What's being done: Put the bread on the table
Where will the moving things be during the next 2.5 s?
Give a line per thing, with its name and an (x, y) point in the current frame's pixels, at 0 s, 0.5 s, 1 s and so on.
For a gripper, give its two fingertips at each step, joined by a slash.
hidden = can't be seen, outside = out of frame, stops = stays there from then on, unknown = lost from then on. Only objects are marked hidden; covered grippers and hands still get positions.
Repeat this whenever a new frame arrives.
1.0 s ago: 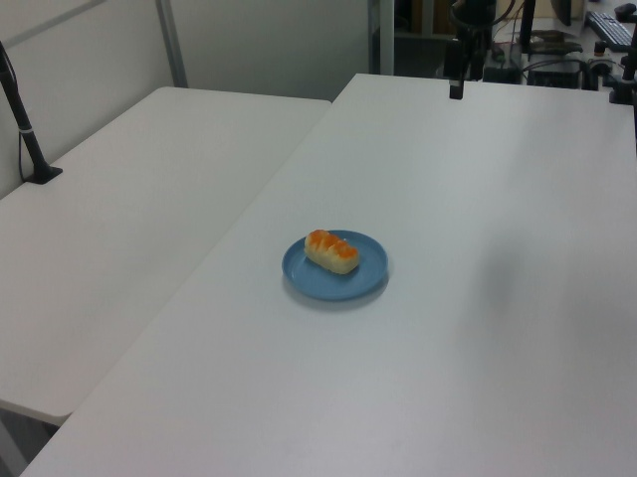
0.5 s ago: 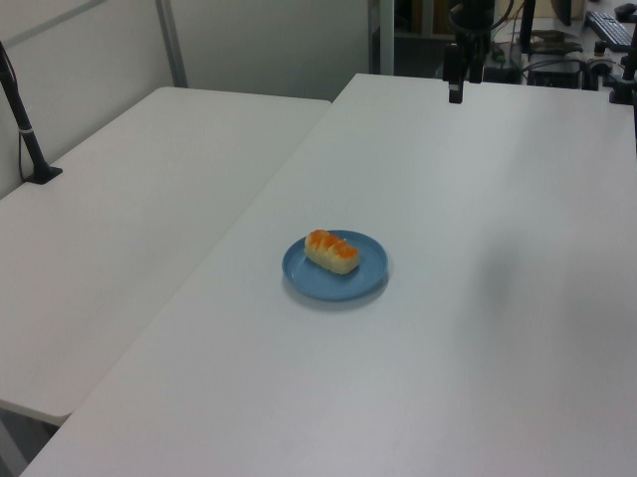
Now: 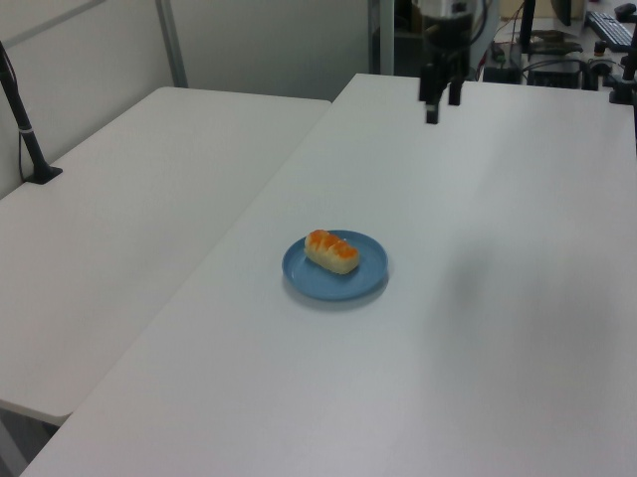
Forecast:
bread roll with orange topping: (331, 251) (331, 251) (331, 251) (331, 251) (354, 208) (371, 172)
gripper: (453, 107)/(433, 124) (379, 169)/(346, 182) (364, 230)/(333, 248) (347, 250)/(324, 262) (354, 210)/(341, 220) (385, 152)/(376, 163)

